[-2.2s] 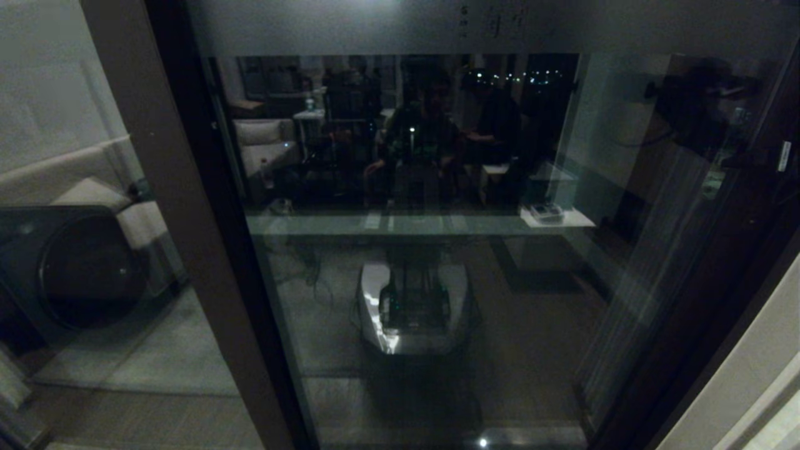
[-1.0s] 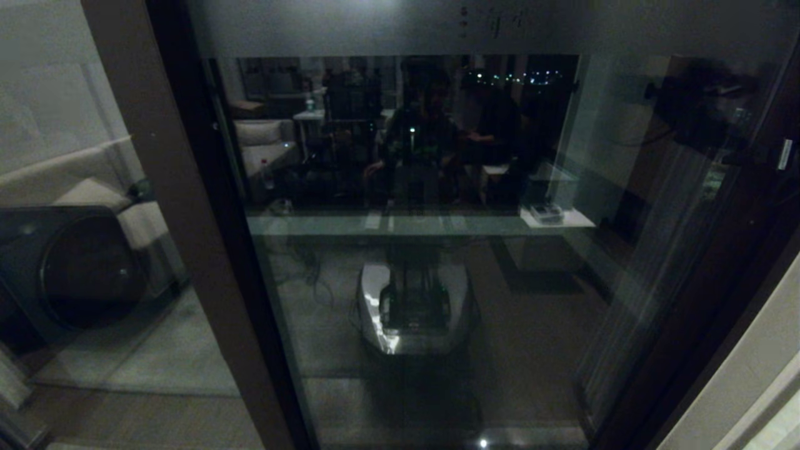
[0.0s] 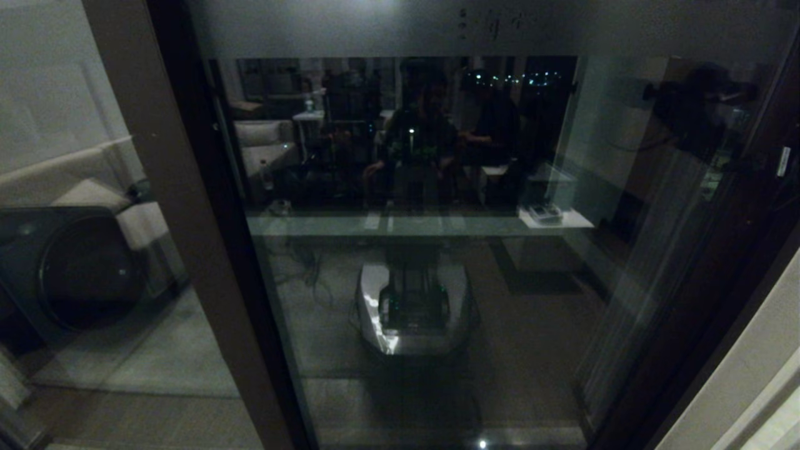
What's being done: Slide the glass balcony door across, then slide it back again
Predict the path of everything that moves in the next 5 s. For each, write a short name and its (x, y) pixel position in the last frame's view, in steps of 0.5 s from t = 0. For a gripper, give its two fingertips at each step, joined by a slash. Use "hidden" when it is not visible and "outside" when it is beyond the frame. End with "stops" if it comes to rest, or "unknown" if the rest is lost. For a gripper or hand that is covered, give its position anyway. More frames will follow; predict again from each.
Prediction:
sliding glass door: (488, 219) (485, 219) (484, 219) (483, 219) (478, 219) (471, 219) (463, 219) stops
robot's right gripper: (728, 163)/(730, 163) (708, 166)/(710, 166) (699, 167)/(700, 167) (694, 167)/(696, 168) (686, 170)/(688, 170) (681, 171)/(683, 171) (678, 170)/(680, 170) (694, 164)/(696, 164) (723, 157)/(725, 157) (711, 161)/(713, 161) (690, 164)/(692, 164)

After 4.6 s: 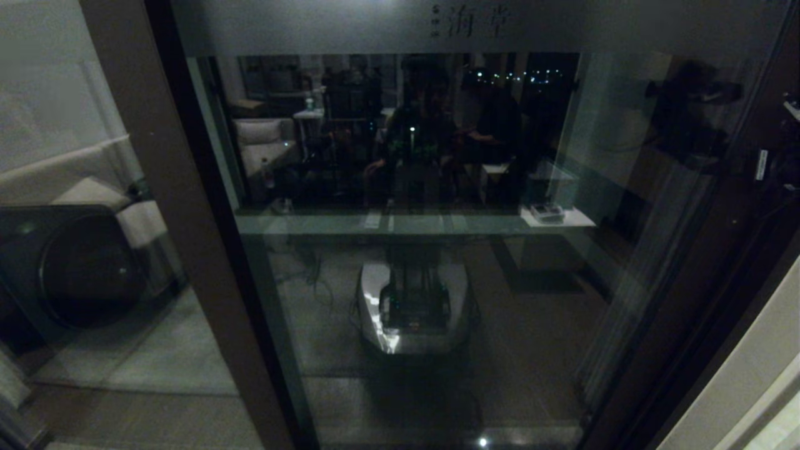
sliding glass door: (464, 219) (462, 219) (461, 219) (455, 219) (447, 219) (440, 219) stops
robot's right gripper: (706, 162)/(708, 163) (689, 164)/(691, 164) (683, 165)/(685, 165) (679, 165)/(680, 166) (673, 166)/(675, 166) (672, 166)/(674, 166) (686, 160)/(688, 160) (718, 168)/(720, 168) (773, 144)/(775, 144) (780, 127)/(782, 128) (776, 127)/(778, 127)

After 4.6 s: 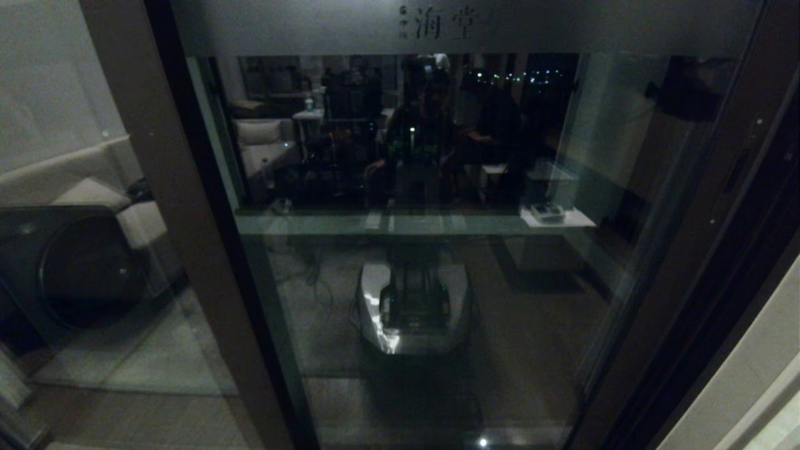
sliding glass door: (439, 219) (439, 219) (438, 219) (435, 219) (429, 219) (417, 219) (405, 219) (400, 219) (391, 219) (382, 219) (377, 219)
robot's right gripper: (778, 126)/(780, 126) (768, 130)/(770, 130) (727, 139)/(729, 140) (714, 143)/(715, 143) (697, 147)/(699, 148) (690, 148)/(691, 149) (681, 151)/(683, 151) (672, 151)/(674, 152) (665, 151)/(667, 151) (659, 152)/(661, 152) (654, 153)/(656, 154)

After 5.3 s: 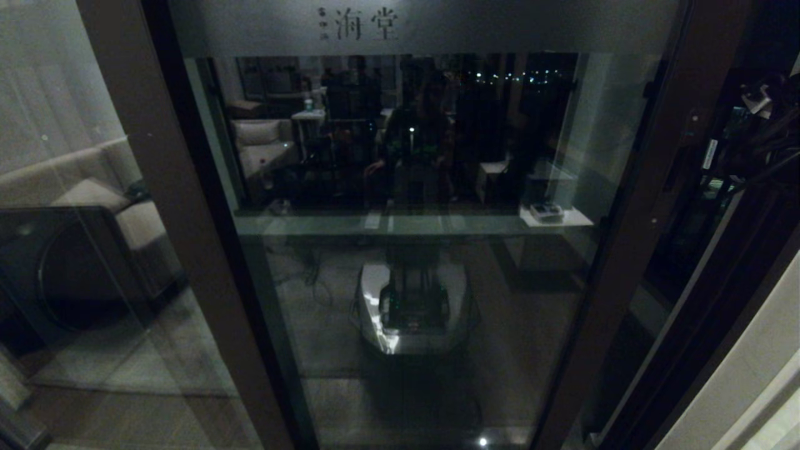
sliding glass door: (376, 219) (369, 219) (362, 219) (353, 219) (344, 219) (337, 219) (332, 219) (327, 219) (316, 219) (307, 219) (305, 219)
robot's right gripper: (650, 154)/(652, 154) (644, 153)/(645, 153) (636, 153)/(638, 154) (628, 155)/(630, 156) (617, 155)/(618, 155) (612, 155)/(613, 155) (606, 157)/(608, 158) (597, 159)/(599, 159) (588, 161)/(590, 161) (580, 164)/(582, 164) (573, 167)/(575, 167)

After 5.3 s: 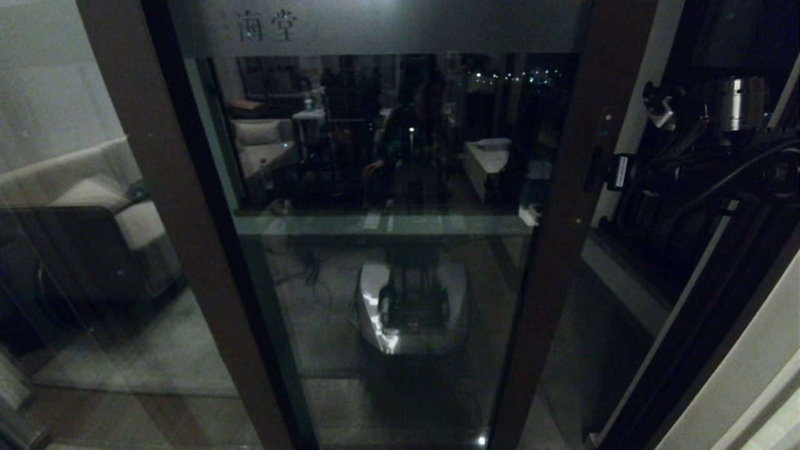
sliding glass door: (304, 219) (295, 219) (287, 219) (279, 219) (270, 219) (261, 219) (252, 219) (246, 219) (243, 219) (242, 219) (235, 219)
robot's right gripper: (569, 169)/(571, 169) (561, 172)/(563, 172) (556, 173)/(558, 173) (549, 173)/(551, 173) (539, 177)/(541, 177) (526, 182)/(528, 182) (520, 183)/(522, 183) (514, 182)/(516, 182) (505, 179)/(507, 179) (497, 182)/(499, 182) (492, 184)/(494, 184)

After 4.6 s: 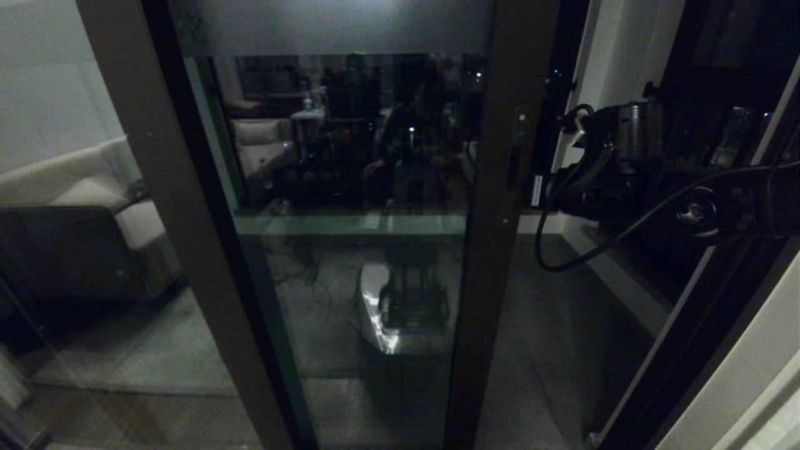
sliding glass door: (241, 219) (234, 219) (229, 219) (228, 219) (223, 219) (211, 219) (199, 219) stops
robot's right gripper: (496, 182)/(498, 182) (491, 184)/(493, 184) (491, 176)/(492, 176) (483, 157)/(484, 157) (469, 157)/(471, 157) (458, 160)/(460, 161) (450, 166)/(452, 166) (446, 169)/(448, 169) (494, 169)/(496, 169) (688, 144)/(691, 145) outside

